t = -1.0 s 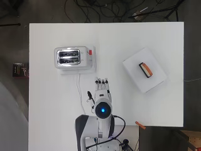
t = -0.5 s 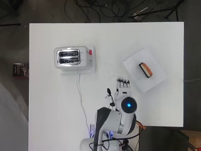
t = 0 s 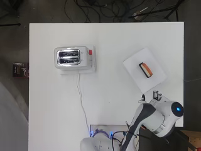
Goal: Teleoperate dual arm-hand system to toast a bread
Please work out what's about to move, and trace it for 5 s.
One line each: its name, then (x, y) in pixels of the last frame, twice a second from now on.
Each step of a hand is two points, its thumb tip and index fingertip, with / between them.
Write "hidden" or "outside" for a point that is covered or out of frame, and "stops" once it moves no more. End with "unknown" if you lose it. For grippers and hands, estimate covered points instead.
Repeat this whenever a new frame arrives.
slice of bread: (146, 70) (146, 70) (146, 70) (146, 70) (146, 69) (128, 59) (65, 47) hidden hidden hidden hidden
five-fingered robot hand: (143, 95)/(154, 92) (151, 81)/(159, 71) (148, 76)/(154, 68) (145, 72)/(151, 67) (145, 71)/(149, 67) (127, 63)/(131, 58) (65, 50)/(64, 44) (70, 54)/(70, 48) (70, 55)/(70, 48) (70, 55)/(70, 49) (69, 56)/(68, 49)

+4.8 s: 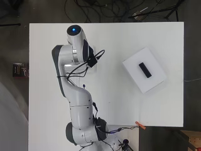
five-fingered robot hand: (70, 55)/(70, 49) (67, 56)/(67, 48) (66, 52)/(64, 42) (83, 51)/(86, 38) (92, 53)/(100, 40) (92, 55)/(98, 48) (92, 55)/(98, 52) (90, 52)/(99, 49) (88, 51)/(97, 44) (86, 50)/(96, 39) (84, 50)/(95, 35)

